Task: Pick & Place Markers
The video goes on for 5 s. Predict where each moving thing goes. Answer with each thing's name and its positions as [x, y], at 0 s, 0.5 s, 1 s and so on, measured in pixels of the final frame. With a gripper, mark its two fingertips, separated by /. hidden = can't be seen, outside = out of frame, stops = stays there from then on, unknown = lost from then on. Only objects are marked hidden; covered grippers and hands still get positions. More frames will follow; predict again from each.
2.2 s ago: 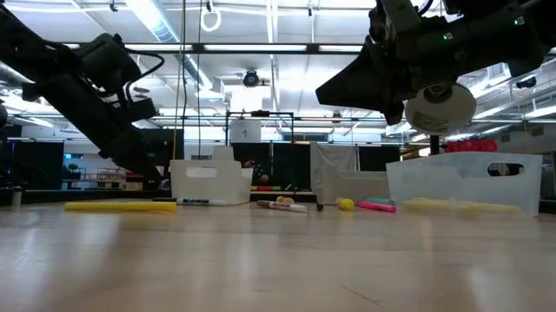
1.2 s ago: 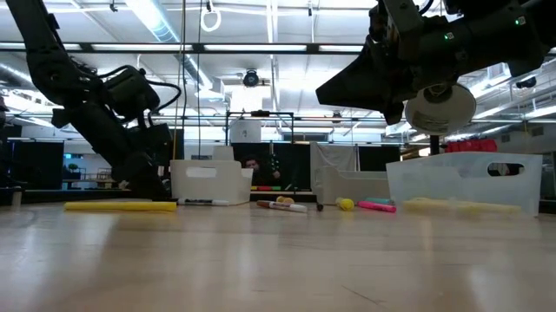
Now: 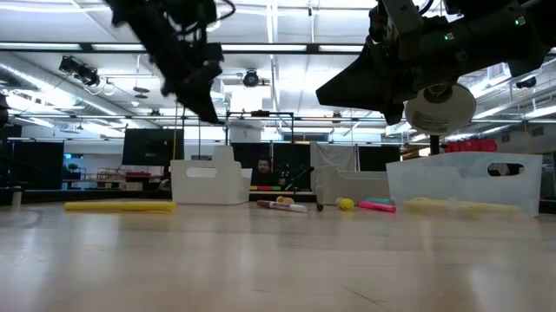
yellow highlighter: [345, 204] [345, 204] [345, 204] [345, 204] [345, 204] [345, 204] [343, 204] [339, 204] [333, 204] [329, 204] [327, 204]
white marker with brown cap: [319, 206] [319, 206] [319, 206] [319, 206] [319, 206] [319, 206] [319, 206] [313, 206] [308, 205] stops
translucent plastic bin: [465, 184] [465, 184] [465, 184] [465, 184] [465, 184] [465, 184] [465, 176] [466, 171] [472, 179] [480, 184] [486, 184]
robot's left gripper: [214, 124]/[215, 124] [193, 153]/[195, 153] [200, 176]/[203, 177] [204, 161]/[211, 163] [245, 135]/[253, 134] [265, 105]/[269, 97] stops
robot's right gripper: [318, 96]/[319, 101] [318, 97]/[320, 102] [319, 99]/[320, 103] [319, 97]/[320, 103] [317, 98]/[323, 106] [345, 148]/[369, 150] [325, 186]/[348, 189] [330, 201]/[348, 204] [339, 179]/[354, 183] [399, 177]/[407, 178] [319, 162]/[327, 165]

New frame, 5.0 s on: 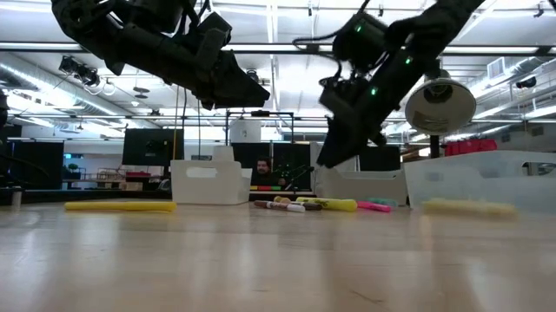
yellow highlighter: [327, 204] [330, 204] [341, 169] [352, 130] [365, 164] hidden hidden hidden hidden hidden hidden
long yellow marker: [120, 206] [120, 206] [120, 206] [120, 206] [120, 206] [120, 206] [120, 206] [117, 206] [111, 205] stops
white marker with red cap: [279, 206] [279, 206] [263, 207] [241, 207] [225, 208] [218, 208] stops
white marker with brown cap: [304, 205] [304, 205] [283, 206] [286, 206] [301, 205] [318, 205] [335, 205] [346, 205] [354, 205] stops
teal highlighter: [382, 203] [387, 204] [397, 204] [400, 204] stops
robot's left gripper: [264, 104]/[269, 97] [264, 105]/[269, 98] [264, 105]/[269, 98] [264, 105]/[269, 97] [264, 105]/[269, 97] [264, 105]/[269, 97] [265, 100]/[268, 94] [238, 131]/[225, 128] [125, 210]/[105, 214] [133, 176]/[117, 181] [114, 208]/[104, 212]
robot's right gripper: [319, 162]/[327, 165] [329, 205]/[335, 203] [356, 170]/[357, 169] [360, 123]/[361, 122] [366, 169]/[366, 168] [357, 178]/[356, 173] [342, 93]/[343, 93] [352, 28]/[350, 30] [346, 39]/[345, 43] stops

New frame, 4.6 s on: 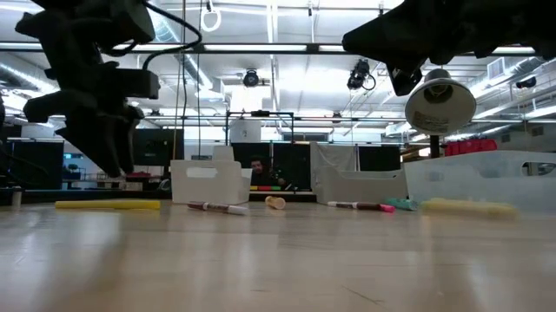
long yellow marker: [108, 205] [109, 205] [124, 191] [204, 81] [254, 42] [263, 47] [317, 80] [409, 133] [458, 150] [453, 132] [474, 186]
robot's left gripper: [130, 171]/[117, 175] [116, 212]/[109, 215] [138, 195]/[136, 195] [229, 47]/[226, 44] [271, 26]/[269, 22] [282, 26]/[280, 22] [284, 62]/[278, 50] [283, 81]/[279, 70] [282, 87]/[278, 75] [281, 89]/[278, 78] [281, 91]/[277, 80]
robot's right gripper: [346, 44]/[345, 47] [345, 43]/[345, 46] [345, 44]/[344, 47] [333, 62]/[332, 71] [298, 3]/[300, 29] outside/[275, 7] [312, 5]/[313, 9] [426, 113]/[429, 113] [421, 137]/[424, 138] [439, 118]/[442, 117] [457, 170]/[463, 169]

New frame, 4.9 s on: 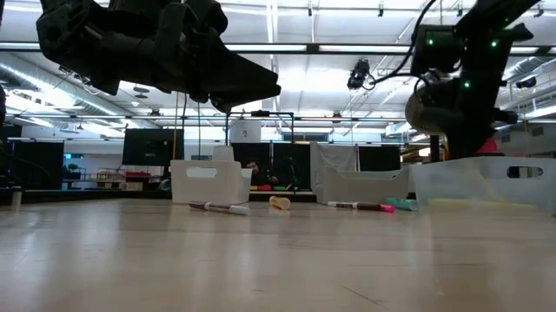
long yellow marker: [473, 184] [475, 193] [476, 203] stops
white marker with red cap: [219, 208] [219, 208] [219, 208] [218, 208] [216, 207] [218, 177] [221, 140] [222, 119] [213, 161] hidden hidden
robot's left gripper: [281, 91]/[277, 80] [281, 91]/[277, 80] [281, 92]/[278, 82] [265, 120]/[260, 116] [224, 196]/[212, 198] [213, 226]/[207, 228] [234, 167]/[232, 166] [241, 116]/[242, 115] [225, 167]/[227, 167] [221, 181]/[226, 181] [230, 160]/[239, 159]
robot's right gripper: [454, 164]/[458, 164] [447, 162]/[459, 160] [376, 62]/[381, 74] outside/[347, 11] [315, 55]/[315, 70] [314, 51]/[314, 66] [313, 47]/[313, 63] stops

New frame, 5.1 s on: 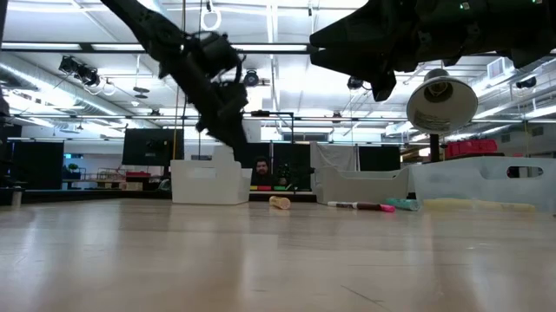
white marker with brown cap: [354, 205] [354, 205] [354, 205] [354, 205] [354, 205] [343, 205] [328, 205] [324, 205] [320, 205] stops
pink marker: [376, 206] [376, 206] [376, 206] [376, 206] [376, 206] [375, 206] [382, 204] [426, 183] [469, 162] [488, 179] [490, 206]
robot's left gripper: [240, 150]/[247, 149] [306, 111]/[307, 108] [351, 140]/[356, 137] [347, 162]/[353, 157] [331, 166]/[335, 164] [332, 165]/[336, 163] [333, 164]/[336, 162] [334, 162]/[338, 160] stops
robot's right gripper: [312, 44]/[312, 60] outside/[330, 16] [388, 26]/[392, 38] [383, 151]/[390, 157] [367, 185]/[377, 186] [358, 206]/[367, 206] [369, 204]/[371, 204] [389, 119]/[390, 119] [476, 137]/[478, 137] [462, 175]/[468, 174] [436, 156]/[447, 155]

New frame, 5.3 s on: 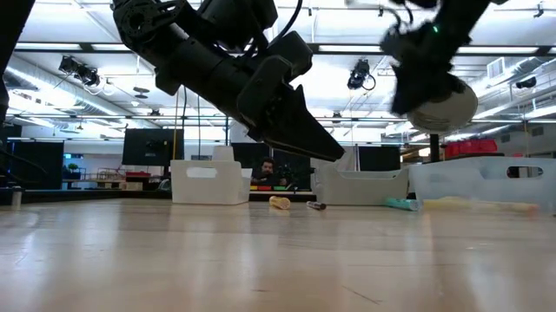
teal highlighter: [402, 204] [402, 204] [402, 204] [401, 204] [392, 204] [382, 204] [373, 198] [364, 160] [356, 137] [362, 169] hidden
robot's right gripper: [394, 116]/[401, 118] [333, 104]/[338, 107] [352, 166]/[368, 162] [387, 194]/[401, 186] [390, 210]/[405, 203] [383, 210]/[395, 209] [385, 210]/[390, 209] [375, 156]/[378, 156] [365, 139]/[365, 138] [374, 171]/[374, 169] [371, 175]/[367, 168]

